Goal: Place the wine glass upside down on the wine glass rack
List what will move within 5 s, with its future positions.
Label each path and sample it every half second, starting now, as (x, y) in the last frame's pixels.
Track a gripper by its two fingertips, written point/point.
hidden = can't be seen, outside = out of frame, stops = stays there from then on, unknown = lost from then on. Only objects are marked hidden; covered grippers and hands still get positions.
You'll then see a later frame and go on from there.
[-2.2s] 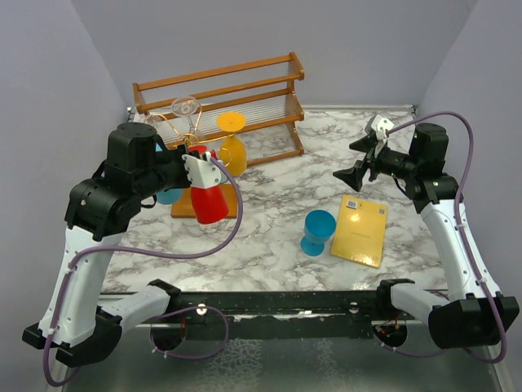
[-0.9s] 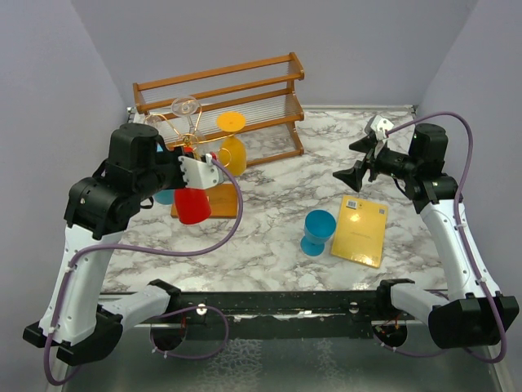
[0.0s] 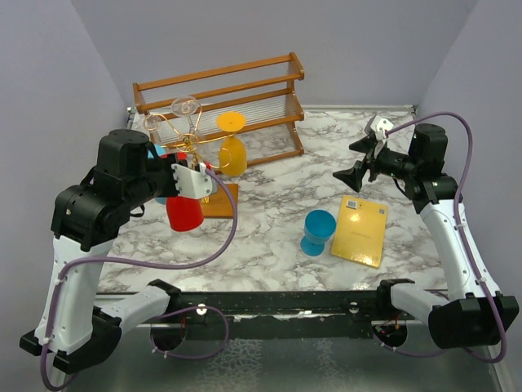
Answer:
red wine glass: (183, 198) (188, 200) (195, 201) (197, 204) (196, 203) (196, 198) (195, 190) stops
robot's left gripper: (172, 165)/(172, 166) (177, 167)/(177, 168) (187, 166)/(187, 167) (189, 169)/(189, 170) (191, 173)/(192, 177) (193, 175)/(194, 182) (195, 176)/(195, 186) (198, 178)/(199, 194) (189, 136)/(211, 173) (170, 117)/(202, 148) (172, 118)/(203, 149)
robot's right gripper: (334, 173)/(349, 147) (334, 173)/(349, 147) (334, 173)/(349, 147) (334, 173)/(349, 147) (334, 173)/(349, 147) (334, 173)/(349, 147) (334, 173)/(349, 147) (334, 173)/(349, 147) (326, 182)/(337, 154) (322, 216)/(328, 194) (320, 219)/(323, 209)

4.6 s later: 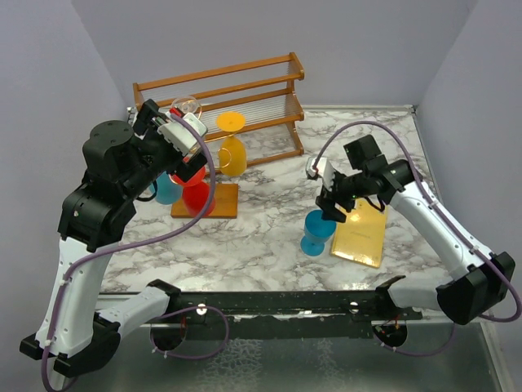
blue wine glass: (317, 231) (316, 230) (311, 214) (309, 156) (311, 108) (298, 116) (295, 119) (294, 126) (278, 119) (257, 136) (258, 152)
robot's left gripper: (170, 117)/(202, 148) (172, 118)/(203, 149) (173, 116)/(203, 147) (192, 103)/(222, 130) (230, 89)/(251, 103) (249, 101)/(263, 107) (260, 107)/(262, 108) (258, 109)/(259, 109) (235, 93)/(236, 93) (221, 104)/(222, 105) (231, 117)/(231, 118)
robot's right gripper: (322, 217)/(327, 197) (319, 220)/(320, 213) (308, 201)/(309, 199) (319, 136)/(320, 134) (330, 92)/(332, 90) (316, 102)/(317, 100) (313, 104)/(314, 102) (302, 120)/(316, 99) (309, 144)/(333, 104) (322, 174)/(340, 135) (327, 162)/(351, 136)

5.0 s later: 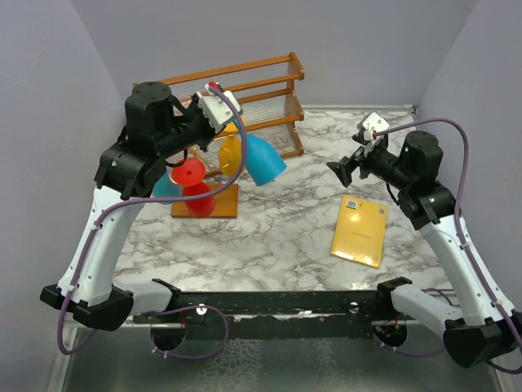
blue wine glass: (258, 152) (254, 156) (247, 168) (236, 171) (227, 170) (222, 174) (221, 179) (224, 183) (228, 185) (234, 185) (237, 186)
robot's left gripper: (231, 117)/(231, 118) (237, 123)/(237, 123) (238, 136)/(238, 137) (229, 137)/(229, 138) (222, 137)/(222, 138) (214, 143)/(214, 144) (213, 146)/(213, 146) (215, 150)/(215, 151) (216, 151)/(216, 152) (224, 151)/(225, 151) (229, 152)/(229, 154)
robot's right gripper: (327, 162)/(351, 137) (322, 170)/(344, 146) stops

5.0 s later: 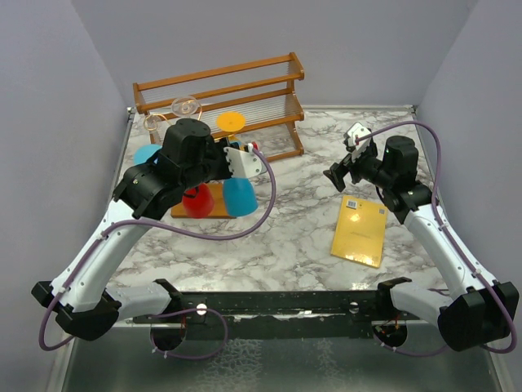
blue wine glass: (237, 186) (232, 180) (228, 173) stops
robot's left gripper: (229, 152)/(229, 154) (231, 153)/(232, 158) (235, 154)/(237, 162) (232, 139)/(245, 174) (156, 99)/(195, 118) (110, 119)/(153, 117) (90, 112)/(136, 110) (100, 123)/(144, 123) (98, 140)/(142, 137) (107, 141)/(150, 141) (115, 140)/(158, 144)
robot's right gripper: (324, 171)/(346, 148) (324, 171)/(346, 148) (324, 171)/(346, 148) (324, 171)/(346, 148) (336, 154)/(363, 135) (353, 127)/(387, 115) (360, 123)/(397, 105) (380, 129)/(418, 116) (386, 142)/(427, 128) (382, 149)/(421, 133) (383, 146)/(422, 132)

